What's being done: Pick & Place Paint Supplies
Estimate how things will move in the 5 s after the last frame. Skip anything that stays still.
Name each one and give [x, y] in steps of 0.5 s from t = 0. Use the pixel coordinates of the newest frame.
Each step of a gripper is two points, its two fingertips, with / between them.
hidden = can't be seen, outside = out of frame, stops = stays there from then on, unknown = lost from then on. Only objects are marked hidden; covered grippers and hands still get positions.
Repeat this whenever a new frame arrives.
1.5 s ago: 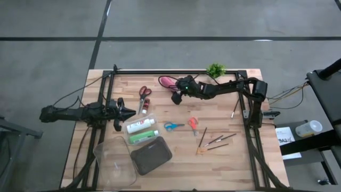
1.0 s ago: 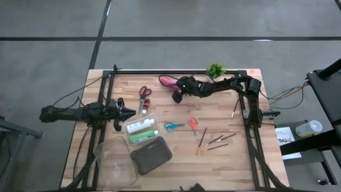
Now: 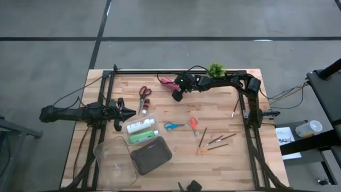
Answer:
pink paint bottle: [170, 84] [170, 84] [170, 84] [170, 84] [171, 87] [167, 97] [163, 107] [157, 116] [152, 125] [145, 131] [141, 134]
robot's right gripper: [173, 92]/[179, 85] [174, 92]/[179, 85] [175, 91]/[178, 87] [174, 91]/[178, 87] [176, 93]/[180, 89] [173, 102]/[175, 96] [173, 114]/[173, 108] [171, 124]/[170, 117] [163, 129]/[162, 121] [155, 132]/[154, 126] [151, 133]/[149, 127]

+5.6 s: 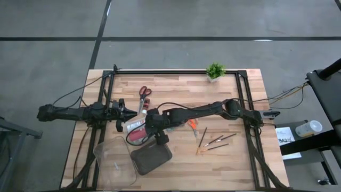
robot's right gripper: [152, 133]/[150, 127] [151, 136]/[148, 126] [151, 135]/[147, 125] [150, 134]/[148, 123] [159, 129]/[158, 117] [166, 121]/[166, 110] [166, 111]/[165, 100] [166, 110]/[163, 99] [160, 108]/[159, 98] [178, 101]/[179, 91] [186, 97]/[188, 86]

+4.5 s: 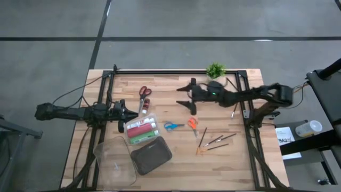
robot's left gripper: [138, 114]/[138, 116] [139, 115]/[139, 117] [139, 115]/[139, 117] [139, 115]/[139, 117] [139, 115]/[139, 116] [137, 110]/[137, 111] [140, 103]/[143, 105] [142, 100]/[151, 103] [144, 102]/[151, 105] stops
robot's right gripper: [177, 101]/[177, 91] [186, 97]/[188, 86] stops

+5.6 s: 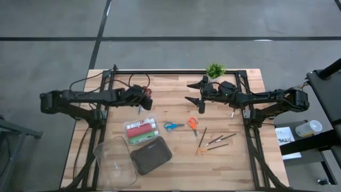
small dark red paint bottle: [145, 102] [146, 116] [143, 129] [142, 133] stops
robot's left gripper: [147, 99]/[150, 101] [149, 117]/[151, 121] [146, 127]/[147, 131] [145, 131]/[147, 135] [145, 130]/[148, 136] [147, 129]/[150, 136] [149, 116]/[153, 122] [144, 98]/[150, 101] stops

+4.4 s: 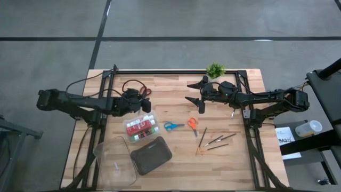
robot's right gripper: [185, 97]/[187, 87] [185, 97]/[187, 87] [185, 97]/[187, 87] [188, 111]/[185, 101] [197, 131]/[193, 121] [200, 132]/[198, 122] [205, 142]/[200, 132] [203, 148]/[196, 139] [200, 152]/[193, 144] stops

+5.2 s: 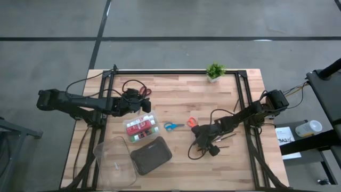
black paintbrush with gold tip: [202, 140] [202, 140] [201, 140] [200, 139] [192, 141] [176, 146] [159, 150] [150, 153] [148, 155] stops
robot's right gripper: [198, 150]/[194, 145] [196, 147]/[195, 146] [196, 147]/[195, 146] [195, 146]/[195, 146] [190, 145]/[190, 145] [174, 147]/[174, 146] [158, 152]/[158, 152] [149, 154]/[149, 154] [144, 159]/[144, 158] stops

